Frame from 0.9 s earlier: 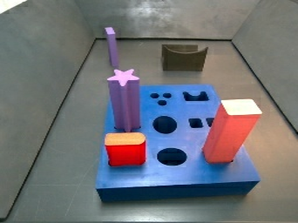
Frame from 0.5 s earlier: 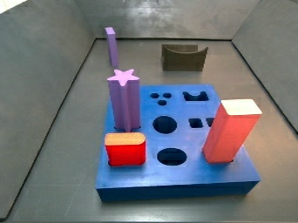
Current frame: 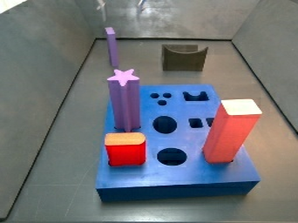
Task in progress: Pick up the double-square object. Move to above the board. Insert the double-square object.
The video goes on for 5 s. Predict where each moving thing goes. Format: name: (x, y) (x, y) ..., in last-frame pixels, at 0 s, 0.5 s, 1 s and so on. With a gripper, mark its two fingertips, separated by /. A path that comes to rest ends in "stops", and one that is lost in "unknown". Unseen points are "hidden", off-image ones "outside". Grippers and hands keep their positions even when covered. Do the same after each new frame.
purple double-square peg: (112, 47) (112, 47) (111, 47) (110, 45) (110, 42) (109, 23) (114, 14) (120, 8) (126, 2) (142, 0) (156, 2)
gripper: (139, 20)/(110, 21) (126, 37)/(98, 38) (118, 40)/(105, 40) (117, 38)/(105, 39) (116, 36)/(103, 36) (116, 14)/(102, 16) outside outside outside outside outside

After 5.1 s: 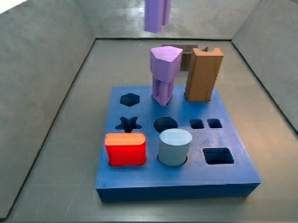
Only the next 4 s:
purple double-square peg: (158, 2) (176, 12) (182, 45) (189, 79) (201, 88) (208, 96) (211, 99) (214, 99) (213, 104)
gripper: outside outside (208, 39)/(184, 32) (201, 76)/(185, 64) (211, 87)/(199, 75) (216, 97)/(208, 83) (218, 102)/(211, 87) (222, 100)/(215, 86) (222, 101)/(215, 87)

